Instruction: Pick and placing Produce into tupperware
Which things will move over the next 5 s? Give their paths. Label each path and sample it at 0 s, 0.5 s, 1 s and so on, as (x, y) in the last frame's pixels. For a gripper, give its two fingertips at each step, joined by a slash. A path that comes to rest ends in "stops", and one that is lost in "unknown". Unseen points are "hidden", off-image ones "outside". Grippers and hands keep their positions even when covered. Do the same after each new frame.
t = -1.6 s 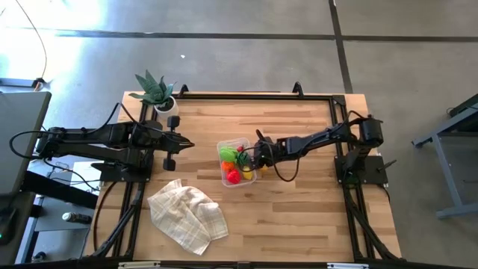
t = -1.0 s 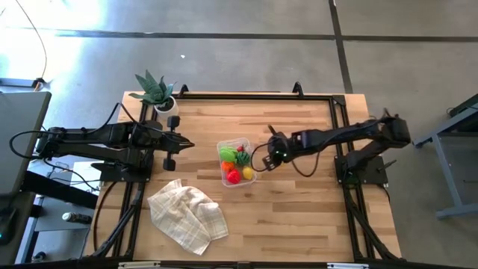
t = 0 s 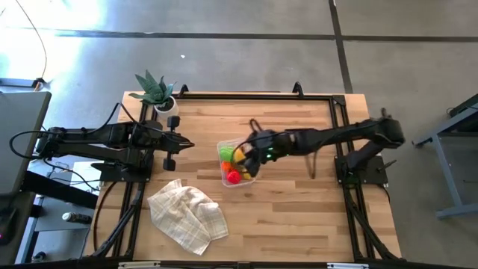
yellow toy banana: (242, 159) (240, 164) (238, 169) stops
robot's right gripper: (240, 162)/(242, 157) (236, 174)/(240, 169) (236, 172)/(240, 167) (236, 174)/(240, 168) (236, 174)/(240, 168) (236, 175)/(241, 168) (240, 170)/(244, 163) (255, 162)/(257, 156) (283, 156)/(283, 155) (299, 157)/(299, 157) (299, 164)/(299, 164)

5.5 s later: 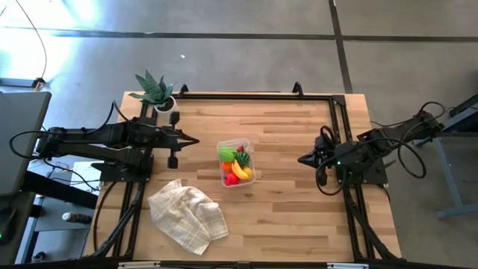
robot's left gripper: (200, 141)/(200, 141) (200, 142)/(200, 142) (173, 129)/(173, 129) (144, 122)/(144, 122) (153, 128)/(153, 128) (175, 139)/(175, 139) (182, 143)/(182, 143) (190, 151)/(190, 151) stops
robot's right gripper: (298, 160)/(298, 160) (305, 155)/(305, 155) (335, 137)/(335, 137) (366, 121)/(366, 121) (351, 136)/(351, 136) (334, 151)/(334, 151) (324, 156)/(324, 156) (303, 168)/(303, 168) stops

